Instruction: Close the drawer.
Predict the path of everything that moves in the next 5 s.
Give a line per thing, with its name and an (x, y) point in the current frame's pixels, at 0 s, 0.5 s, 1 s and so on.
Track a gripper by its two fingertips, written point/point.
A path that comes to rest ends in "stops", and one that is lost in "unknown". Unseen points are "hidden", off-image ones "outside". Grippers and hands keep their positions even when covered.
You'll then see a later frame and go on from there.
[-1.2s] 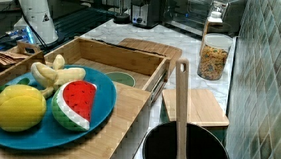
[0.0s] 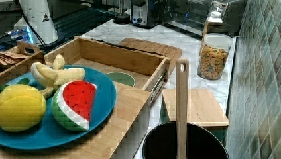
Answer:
wooden drawer with black handle: (112, 69) (112, 69) (112, 69) (112, 69) (112, 69) (107, 73) (103, 76) (98, 80) (82, 94) (78, 97) (74, 101)
black robot gripper: outside outside (146, 37)/(149, 36) (147, 42)/(149, 42) (147, 48)/(149, 47) (141, 52)/(143, 52) (135, 56)/(137, 56) (129, 61)/(131, 60) (115, 72)/(117, 71) (111, 75)/(113, 74) (108, 79)/(110, 78)

